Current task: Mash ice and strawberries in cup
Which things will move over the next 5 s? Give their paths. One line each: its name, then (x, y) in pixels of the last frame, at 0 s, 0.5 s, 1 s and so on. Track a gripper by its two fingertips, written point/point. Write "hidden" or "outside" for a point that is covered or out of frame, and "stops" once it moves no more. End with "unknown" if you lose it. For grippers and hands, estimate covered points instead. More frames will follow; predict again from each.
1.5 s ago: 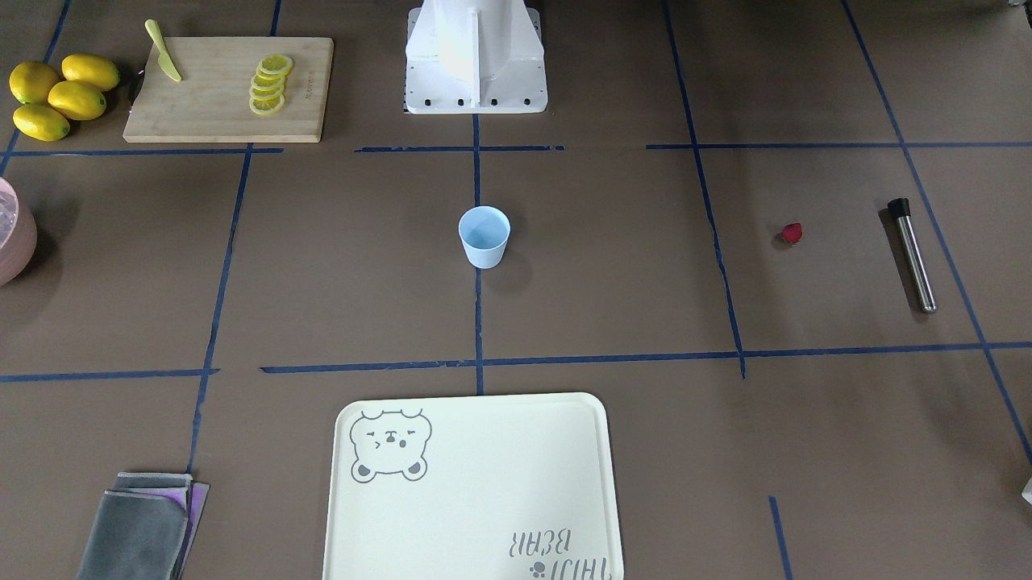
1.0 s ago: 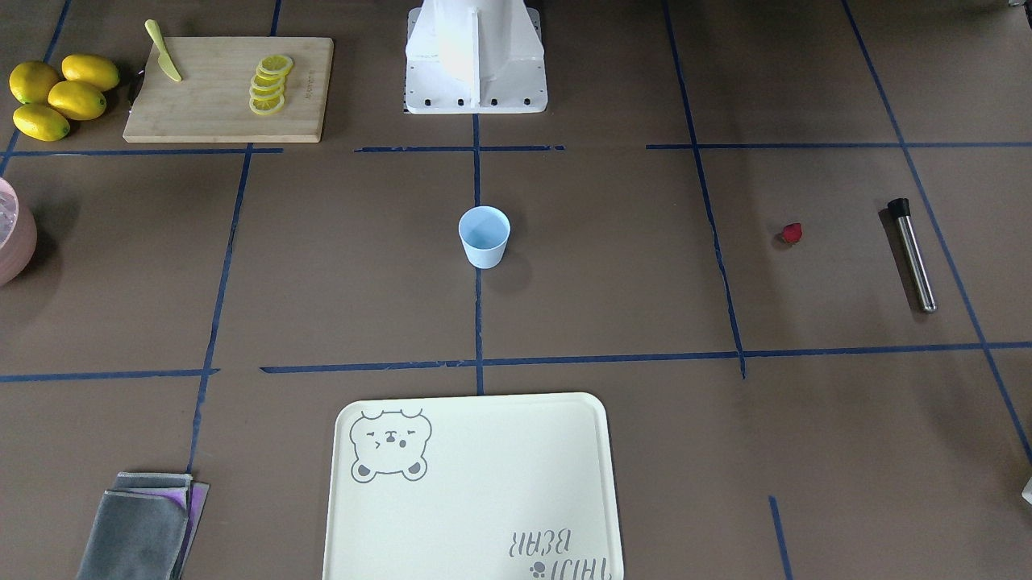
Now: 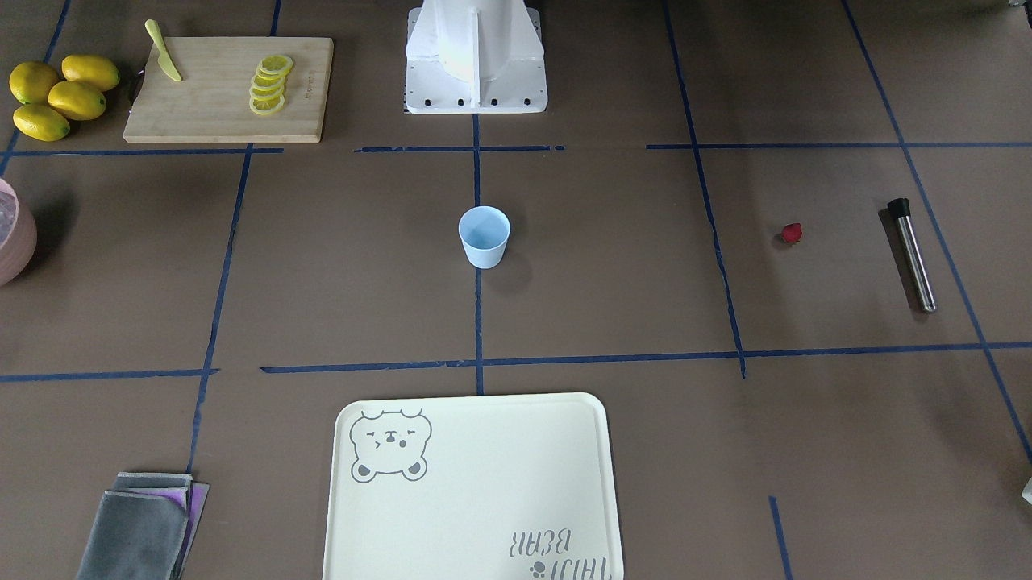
clear ice cube: hidden hidden hidden hidden hidden hidden hidden (149, 217) (330, 187) (422, 192) (484, 207)
robot's right gripper: outside outside outside outside outside outside (7, 235)/outside (160, 218)/(143, 223) (345, 188)/(328, 192) (475, 194)/(460, 195) (496, 209)/(482, 210)

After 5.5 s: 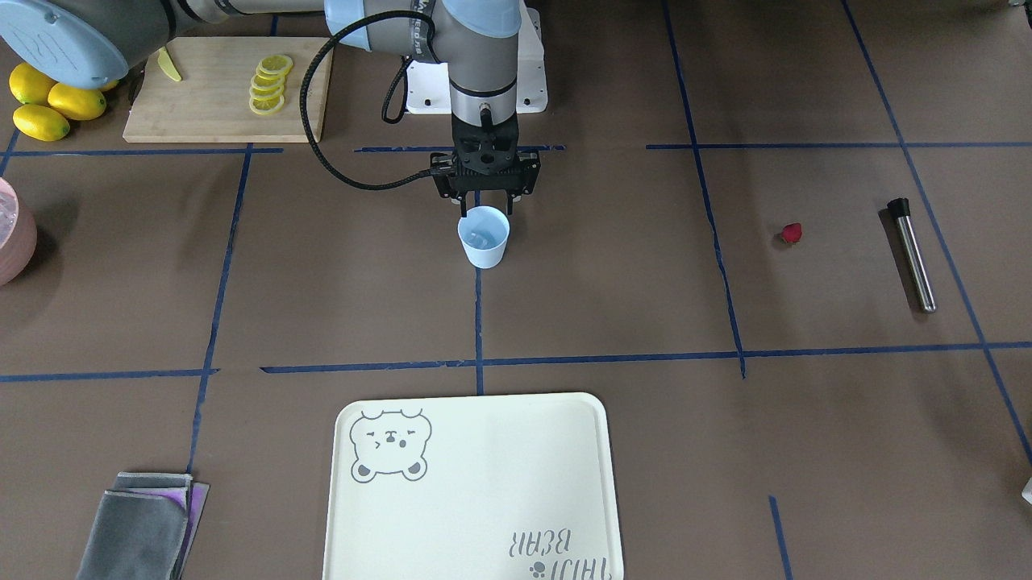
robot's right gripper: (507, 214)/(469, 216) (514, 210)/(453, 213) (405, 226)/(339, 235) (210, 219)/(137, 237) (68, 199)/outside outside outside outside outside outside outside

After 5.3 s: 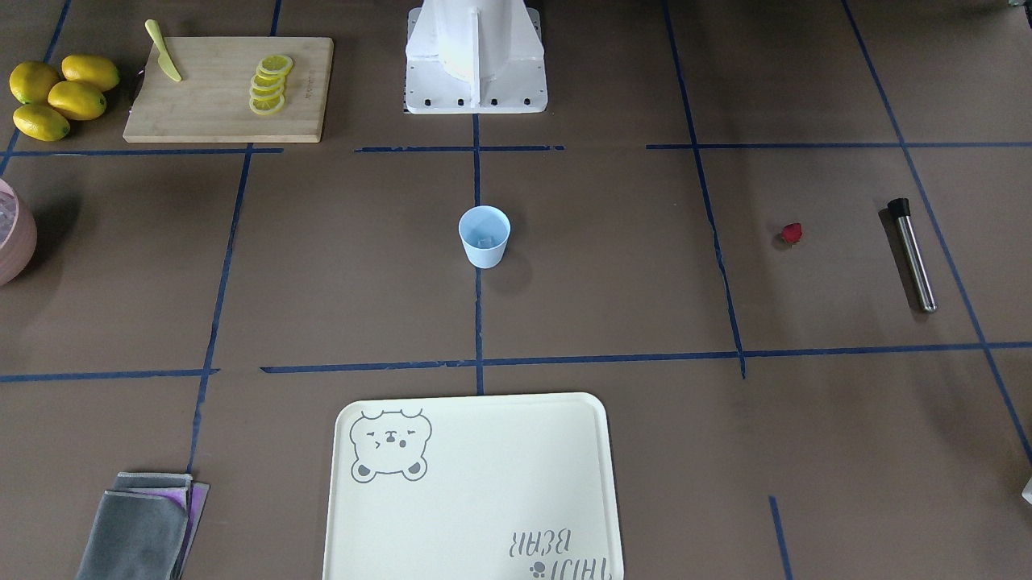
clear ice cube: hidden hidden hidden (61, 218) (259, 215) (456, 211) (471, 222) (478, 232) (484, 242) stops
robot's right gripper: outside outside outside (85, 223)/(68, 228) (317, 223)/(300, 225) (468, 215)/(453, 215) (499, 216)/(485, 215) (508, 214)/(470, 213) (507, 215)/(447, 214) (391, 228)/(326, 235) (200, 234)/(126, 252)

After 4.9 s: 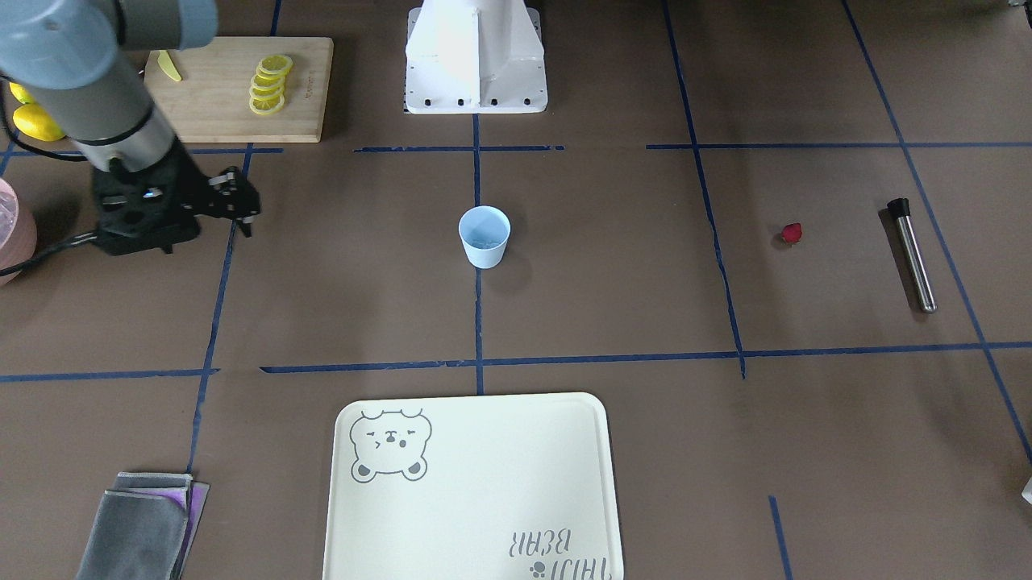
robot's right gripper: (246, 234)/(174, 250) (31, 206)/outside outside outside outside outside outside outside outside outside outside

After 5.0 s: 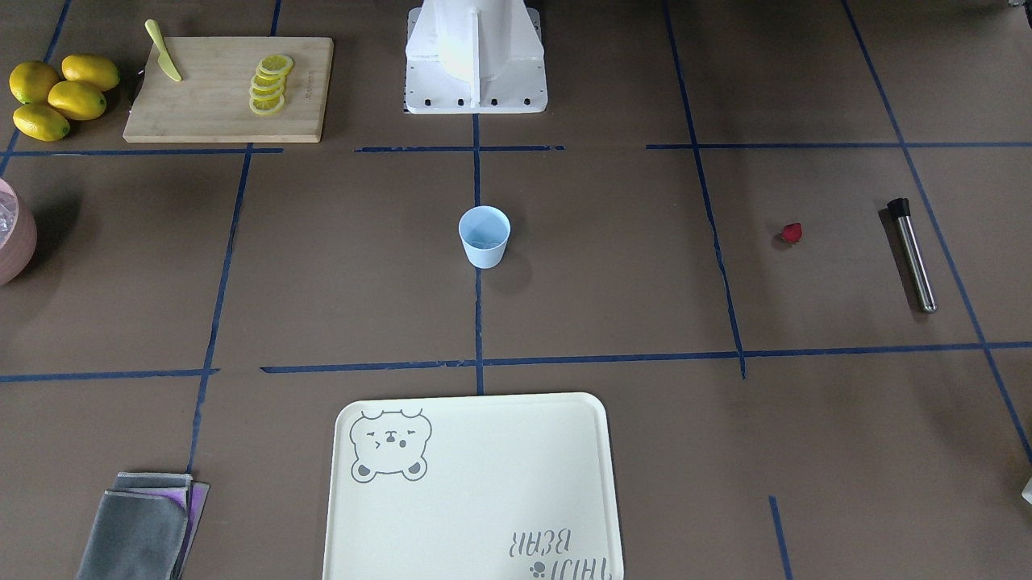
clear ice cube: hidden hidden (48, 221) (192, 223) (319, 222) (412, 219) (493, 217) (488, 230) stops
robot's right gripper: outside outside (35, 211)/(14, 215) (203, 221)/(185, 224) (383, 216)/(365, 217) (489, 204)/(472, 203) (505, 214)/(488, 213) (522, 212)/(464, 208) (458, 257)/(390, 256) (247, 301)/(167, 313) outside

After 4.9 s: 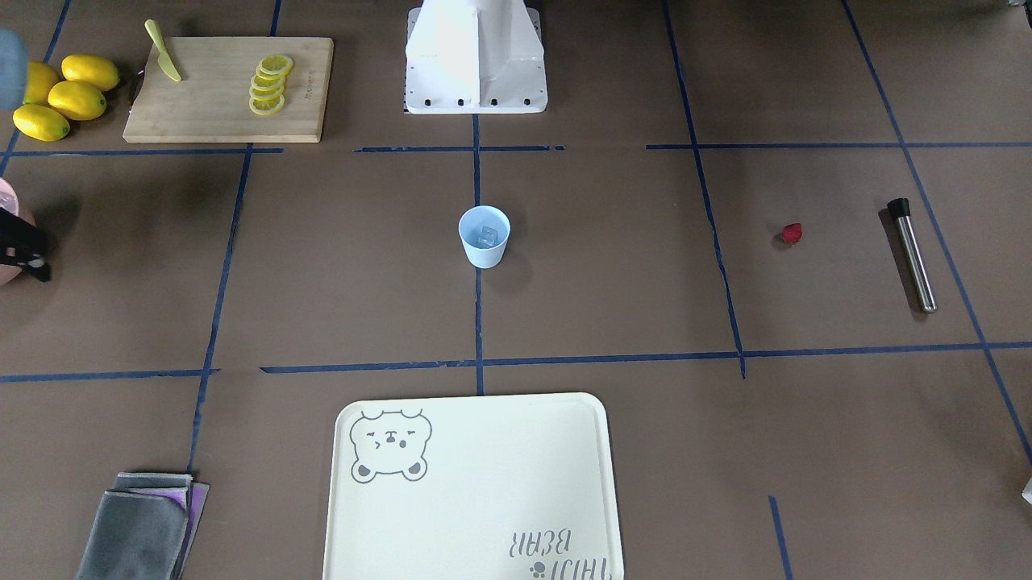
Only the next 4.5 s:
red strawberry: (790, 234) (790, 234) (790, 234) (790, 234) (790, 234) (790, 234) (790, 234) (774, 222) (745, 200) (716, 179)
robot's left gripper: outside outside outside/(993, 211) (937, 233)/(877, 225) (858, 242)/(804, 236) (829, 244)/(779, 238) (823, 238)/(775, 232) (808, 236)/(777, 232) (793, 224)/(775, 221) (742, 185)/(722, 184)
robot's right gripper: (37, 275)/outside outside outside stops

